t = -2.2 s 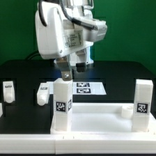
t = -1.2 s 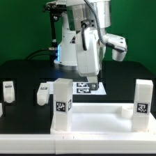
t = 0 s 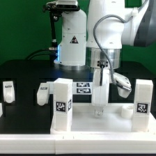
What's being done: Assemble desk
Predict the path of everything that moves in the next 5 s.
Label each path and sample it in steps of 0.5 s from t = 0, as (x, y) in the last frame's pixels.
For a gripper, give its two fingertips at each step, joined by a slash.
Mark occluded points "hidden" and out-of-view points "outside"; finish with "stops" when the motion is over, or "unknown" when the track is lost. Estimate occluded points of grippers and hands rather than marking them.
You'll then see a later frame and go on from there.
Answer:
white desk top: (104, 122) (103, 120) (100, 111) (110, 105) (119, 106) (119, 103) (104, 99) (85, 97) (83, 101) (95, 112) (101, 117)
white desk leg: (63, 105) (62, 103) (63, 92) (91, 87) (139, 90) (155, 88) (146, 81) (127, 81) (119, 85) (127, 86) (129, 88)
white desk leg: (142, 106) (142, 103) (141, 89) (150, 71) (151, 61) (134, 59) (102, 59) (67, 60) (60, 63) (65, 79) (65, 86)
gripper: (100, 107)/(99, 116) (99, 110)/(99, 112) (98, 99)/(98, 100) (95, 93)/(96, 93) (88, 91)/(91, 91) (82, 94)/(85, 94) (75, 97)/(77, 96) (77, 103)/(78, 102) (82, 110)/(82, 109) (88, 118)/(88, 117) (99, 127)/(99, 126)

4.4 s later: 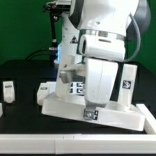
white desk top: (94, 111) (100, 116) (101, 119) (101, 120) (102, 121) stops
white desk leg: (127, 86) (128, 87) (129, 88) (129, 88) (130, 89) (130, 90) stops
white desk leg: (65, 78) (65, 85) (65, 88) (65, 88) (65, 89) (65, 90) stops
gripper: (88, 118)/(88, 117) (96, 125)/(95, 124) (98, 131)/(97, 130) (99, 132)/(99, 131) (99, 133)/(99, 132) (98, 136)/(97, 128) (86, 118)/(94, 109) (62, 90)/(82, 85) (42, 70)/(69, 69) (26, 50)/(53, 48) (25, 53)/(50, 51)

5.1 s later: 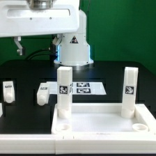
white desk top: (102, 122) (102, 122) (102, 122) (102, 122) (102, 122) (102, 122) (102, 122) (102, 122) (102, 122) (100, 118) (101, 121)
white desk leg: (65, 91) (65, 91) (65, 91) (65, 91) (65, 91) (65, 91) (65, 91) (65, 91) (65, 91) (67, 84) (63, 90)
white desk leg: (43, 94) (43, 94) (43, 94) (43, 94) (43, 94) (43, 94) (44, 91) (44, 87) (38, 88) (39, 88) (37, 87)
gripper: (24, 54)/(50, 52) (12, 76)/(37, 72) (12, 82)/(37, 77) (22, 91)/(45, 88) (29, 94)/(51, 91) (32, 97)/(51, 95) (43, 92)/(52, 91) (48, 89)/(56, 85) (46, 86)/(49, 82) (51, 82)/(49, 78) (45, 82)/(41, 78)

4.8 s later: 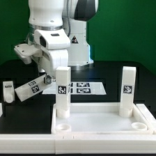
white desk leg: (35, 88) (40, 86) (41, 89) (42, 93) stops
gripper: (46, 82)/(43, 79) (49, 80)/(43, 77) (49, 81)/(42, 78) (52, 86)/(44, 81) (50, 75)/(39, 66) (43, 73)/(41, 63) (25, 71)/(38, 62) (16, 71)/(36, 66) (7, 71)/(32, 70) (19, 79)/(39, 82) (23, 80)/(40, 83)

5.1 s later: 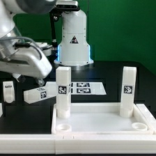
white desk leg: (43, 94) (43, 94) (43, 94) (43, 94) (45, 94) (36, 86) (29, 77) (25, 67) (39, 64) (82, 70) (119, 73)
gripper: (23, 82)/(39, 85) (25, 83)/(40, 86) (26, 87)/(39, 91) (30, 90)/(42, 96) (33, 93)/(41, 97) (28, 80)/(34, 81) (19, 75)/(25, 75) (9, 55)/(19, 53) (36, 44)/(50, 43) (64, 57)/(77, 56) (123, 59)/(138, 58)

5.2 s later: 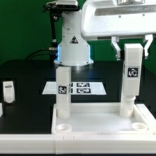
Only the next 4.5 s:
white desk leg: (132, 73) (138, 84) (141, 93) (143, 96) (145, 98) (144, 101) (145, 102) (145, 102) (145, 102) (143, 102)
gripper: (125, 59)/(140, 58) (134, 70)/(149, 70) (134, 76)/(148, 76) (137, 81)/(151, 81) (140, 82)/(153, 82) (138, 88)/(152, 88) (133, 88)/(155, 89) (129, 84)/outside (130, 87)/outside (136, 88)/(151, 90)

